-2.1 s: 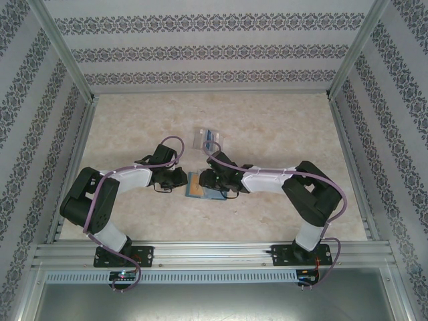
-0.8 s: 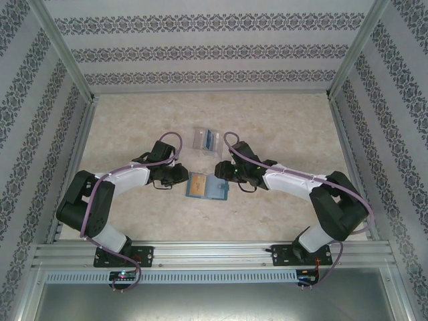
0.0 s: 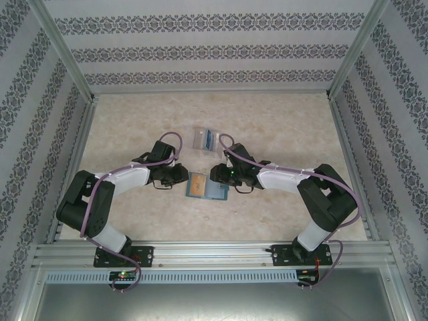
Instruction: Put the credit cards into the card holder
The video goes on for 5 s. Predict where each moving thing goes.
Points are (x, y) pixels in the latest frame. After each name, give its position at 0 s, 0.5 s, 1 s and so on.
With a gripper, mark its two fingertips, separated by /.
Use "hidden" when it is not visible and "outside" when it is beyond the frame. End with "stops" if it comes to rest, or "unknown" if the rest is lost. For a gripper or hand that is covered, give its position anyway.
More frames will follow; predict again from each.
clear plastic card stand: (208, 142) (208, 142) (208, 142) (208, 142) (208, 142) (208, 143) (209, 143) (213, 144) (216, 144) stops
robot's left gripper: (184, 179)/(188, 178) (183, 179)/(188, 178) (173, 169)/(181, 164) (176, 149)/(190, 144) (193, 133)/(207, 129) (200, 138)/(213, 135) (205, 141)/(213, 139) (208, 141)/(211, 140) (209, 140)/(210, 140) (203, 131)/(204, 131) (204, 138)/(204, 138)
robot's right gripper: (212, 176)/(220, 178) (201, 175)/(208, 177) (187, 178)/(194, 179) (226, 152)/(234, 155) (254, 152)/(264, 155) (260, 154)/(270, 157) (260, 154)/(270, 158) (259, 155)/(268, 159) (258, 156)/(268, 159) (255, 157)/(264, 161) (236, 146)/(242, 147)

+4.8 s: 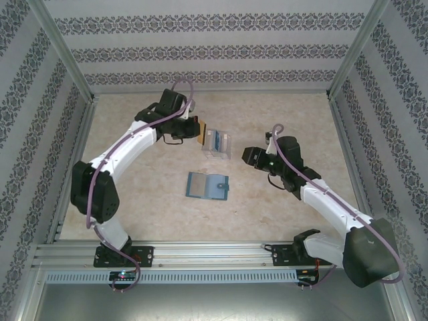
orange credit card: (201, 132) (215, 140) (219, 140) (219, 143) (216, 150) hidden (200, 156) (198, 153) (196, 145) (195, 135) (193, 133)
robot's left gripper: (199, 132)/(199, 132) (210, 140)/(210, 140) (214, 138)/(215, 138) (213, 139)/(215, 138) (186, 143)/(200, 135) (189, 154)/(198, 145) (194, 155)/(197, 151) (197, 151)/(197, 151) (193, 137)/(193, 137) (191, 130)/(192, 129) (188, 129)/(189, 129)
robot's right gripper: (243, 152)/(250, 155) (230, 144)/(235, 146) (223, 145)/(226, 147) (221, 144)/(221, 144) (212, 166)/(212, 166) (209, 163)/(209, 163) (202, 157)/(202, 157) (205, 165)/(212, 155) (213, 147)/(222, 145) (205, 141)/(208, 145) (197, 134)/(198, 138)

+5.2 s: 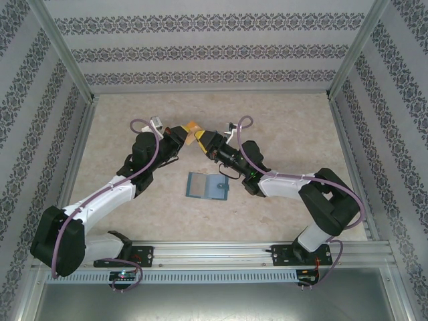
orange credit card: (192, 132) (193, 134) (195, 134) (195, 135) (196, 135) (199, 146) (205, 165) (210, 184) (208, 185) (207, 186) (204, 186)
robot's left gripper: (188, 129)/(188, 129) (189, 130)/(189, 130) (190, 131)/(190, 130) (191, 131)/(191, 130) (191, 131)/(192, 130) (191, 134)/(193, 130) (177, 150)/(193, 141) (172, 179)/(190, 177) (179, 187)/(190, 186) (183, 187)/(189, 187) (183, 187)/(188, 187)
robot's right gripper: (197, 134)/(197, 138) (198, 134)/(199, 139) (199, 135)/(199, 140) (200, 139)/(200, 144) (200, 139)/(200, 143) (201, 139)/(201, 139) (212, 160)/(212, 160) (216, 183)/(216, 183) (217, 186)/(217, 186) (214, 186)/(214, 186) (212, 184)/(212, 184)

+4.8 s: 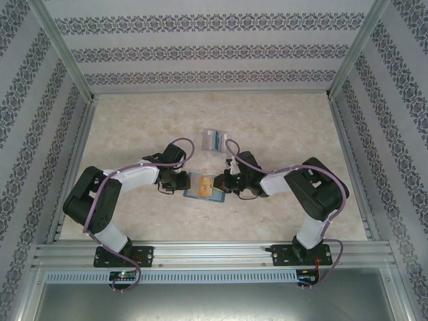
orange credit card: (206, 187) (202, 186) (198, 186) (195, 185) stops
robot's left gripper: (183, 187)/(188, 187) (183, 187)/(188, 187) (183, 187)/(188, 187) (183, 187)/(188, 187) (182, 187)/(189, 186) (179, 175)/(189, 173) (176, 180)/(191, 177) (179, 186)/(191, 183) stops
robot's right gripper: (212, 186)/(212, 186) (213, 183)/(213, 183) (207, 185)/(207, 185) (202, 185)/(202, 185) (202, 184)/(204, 185) (206, 181)/(211, 184) (212, 189)/(220, 192) (210, 191)/(217, 194) (210, 191)/(219, 195) (207, 190)/(215, 193) (198, 190)/(205, 192)

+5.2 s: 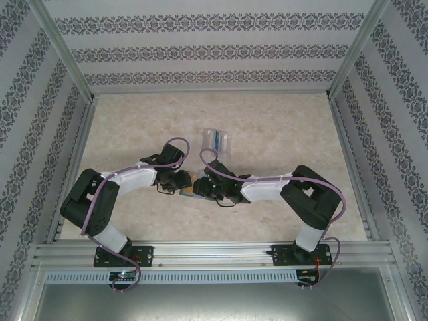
robot's left gripper: (181, 187)/(189, 185) (180, 187)/(188, 184) (169, 177)/(179, 172) (166, 174)/(177, 169) (172, 171)/(186, 166) (174, 169)/(190, 163) (173, 171)/(190, 165) (173, 174)/(190, 168) (174, 176)/(190, 170) (174, 177)/(191, 171) (173, 166)/(190, 159)
robot's right gripper: (195, 189)/(201, 191) (191, 186)/(197, 188) (183, 182)/(189, 184) (172, 173)/(177, 174) (213, 141)/(221, 143) (208, 135)/(220, 135) (210, 141)/(221, 140) (214, 139)/(225, 138) (220, 137)/(225, 136) (223, 134)/(223, 134) (230, 126)/(230, 126)

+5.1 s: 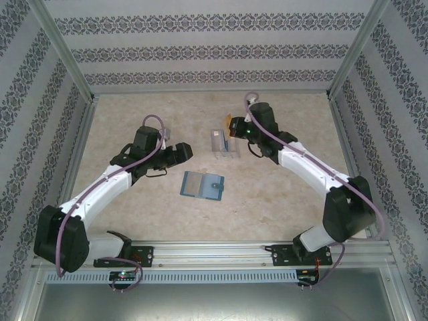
orange credit card: (228, 126) (217, 135) (205, 139) (203, 140) (204, 146) (206, 157) (209, 180) (209, 187) (206, 186) (202, 184) (201, 184)
robot's left gripper: (176, 160)/(192, 153) (197, 148)/(205, 143) (201, 144)/(205, 140) (204, 140)/(204, 140) (204, 146)/(204, 146) (200, 153)/(207, 149) (175, 170)/(193, 166) (174, 185)/(189, 181) (176, 187)/(185, 185) stops
robot's right gripper: (232, 123)/(232, 123) (223, 132)/(223, 132) (211, 135)/(211, 135) (209, 137)/(210, 139) (210, 148)/(211, 149) (213, 158)/(213, 158) (212, 186)/(212, 186) (215, 190)/(215, 190) (211, 188)/(211, 188) (207, 185)/(207, 185) (206, 184)/(206, 184)

